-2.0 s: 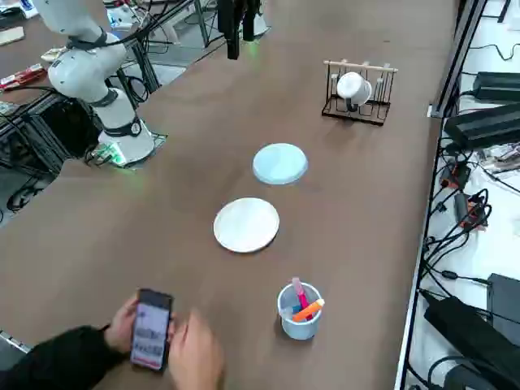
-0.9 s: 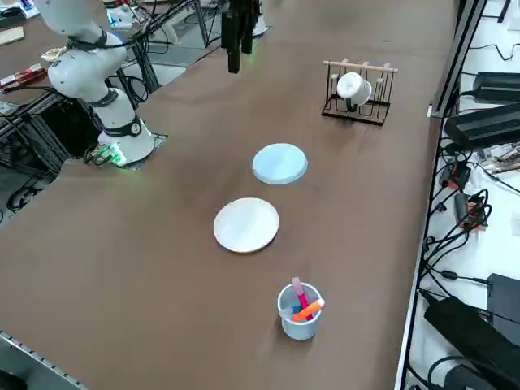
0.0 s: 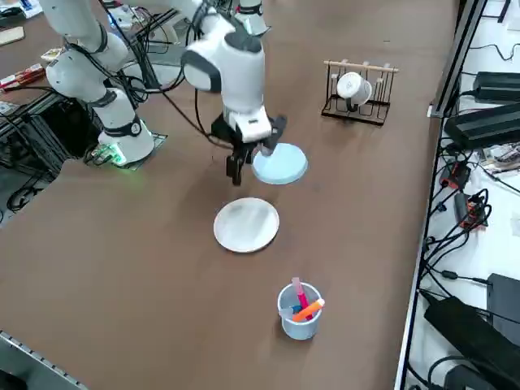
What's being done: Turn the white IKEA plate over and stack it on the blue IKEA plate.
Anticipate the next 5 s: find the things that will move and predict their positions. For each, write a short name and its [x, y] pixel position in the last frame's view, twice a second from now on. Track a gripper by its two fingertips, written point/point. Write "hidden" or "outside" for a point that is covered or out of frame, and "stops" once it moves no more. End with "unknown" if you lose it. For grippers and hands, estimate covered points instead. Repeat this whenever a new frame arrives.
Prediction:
white plate: [246, 225] [246, 225] [246, 225] [246, 226] [246, 227] [240, 229] [241, 218] [244, 202] [258, 171] [274, 135] [290, 98]
gripper: [237, 183]/[249, 162] [237, 204]/[249, 183] [241, 205]/[251, 185] [242, 208]/[249, 193] [245, 209]/[249, 199] [248, 206]/[248, 204] [248, 204]/[248, 204] [251, 178]/[251, 178] [267, 119]/[268, 119] [288, 67]/[288, 66] [288, 63]/[288, 63]

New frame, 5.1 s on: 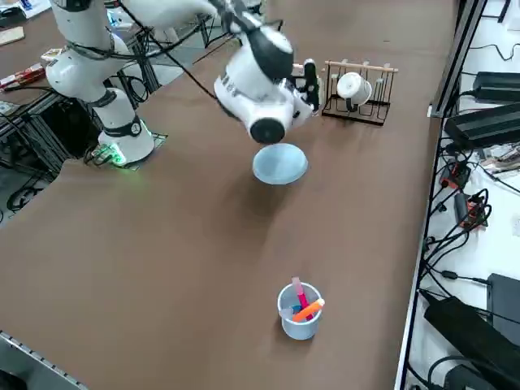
white plate: [294, 89] [289, 85] [283, 92] [278, 103] [275, 112] [275, 120] [276, 129] [275, 134] [273, 139] [275, 145] [272, 153]
gripper: [287, 64]/[287, 64] [275, 67]/[275, 66] [261, 81]/[261, 81] [258, 91]/[257, 91] [258, 108]/[257, 108] [258, 115]/[258, 115] [260, 121]/[260, 121] [258, 129]/[257, 128] [257, 133]/[255, 130] [263, 146]/[248, 131] [260, 169]/[242, 148]

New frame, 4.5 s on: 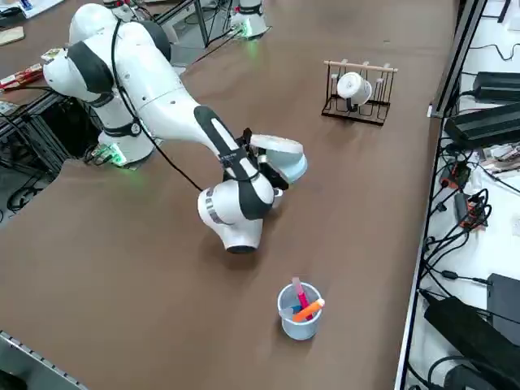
white plate: [275, 145] [272, 153] [269, 161] [267, 168] [271, 173] [275, 177] stops
light blue plate: [279, 163] [278, 168] [277, 173] [276, 177] hidden hidden hidden hidden hidden hidden hidden
gripper: [263, 146]/[248, 131] [260, 169]/[242, 148] [263, 173]/[245, 151] [275, 176]/[257, 154] [286, 195]/[266, 172] [307, 192]/[285, 166] [308, 148]/[296, 118] [273, 81]/[276, 57] [287, 133]/[290, 109] [289, 179]/[291, 157] [287, 200]/[288, 179]

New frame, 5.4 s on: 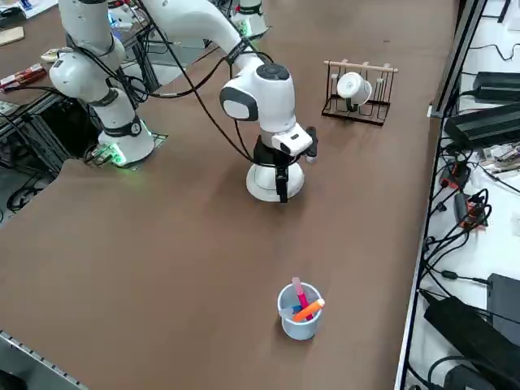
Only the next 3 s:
gripper: [284, 201]/[286, 180] [284, 201]/[286, 180] [288, 182]/[292, 161] [262, 129]/[271, 107] [241, 72]/[254, 51] [234, 57]/[249, 37] [240, 70]/[255, 49]

